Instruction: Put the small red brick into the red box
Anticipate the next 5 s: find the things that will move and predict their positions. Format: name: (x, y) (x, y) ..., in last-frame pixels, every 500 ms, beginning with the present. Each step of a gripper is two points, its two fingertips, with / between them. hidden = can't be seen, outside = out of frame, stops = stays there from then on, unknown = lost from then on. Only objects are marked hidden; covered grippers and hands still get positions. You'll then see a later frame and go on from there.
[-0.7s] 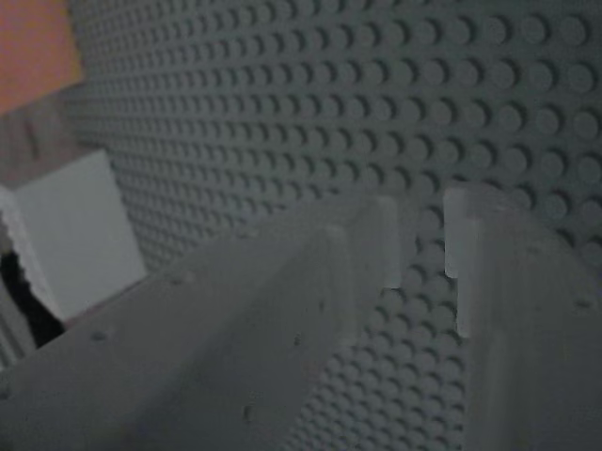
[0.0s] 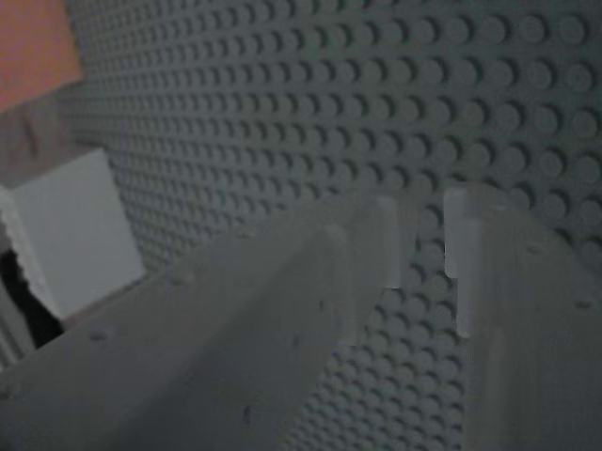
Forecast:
small red brick: hidden hidden (373, 149) (322, 146) (348, 163) (374, 180) (390, 190) (390, 191) (431, 169) (487, 141) hidden
gripper: (397, 240)/(446, 233) (328, 233)/(446, 233) (271, 228)/(446, 233) (260, 227)/(446, 233) (291, 230)/(447, 233) (322, 232)/(448, 232) (340, 233)/(448, 232) (340, 234)/(448, 232) (331, 233)/(447, 232) (328, 233)/(445, 232) (377, 238)/(445, 233)

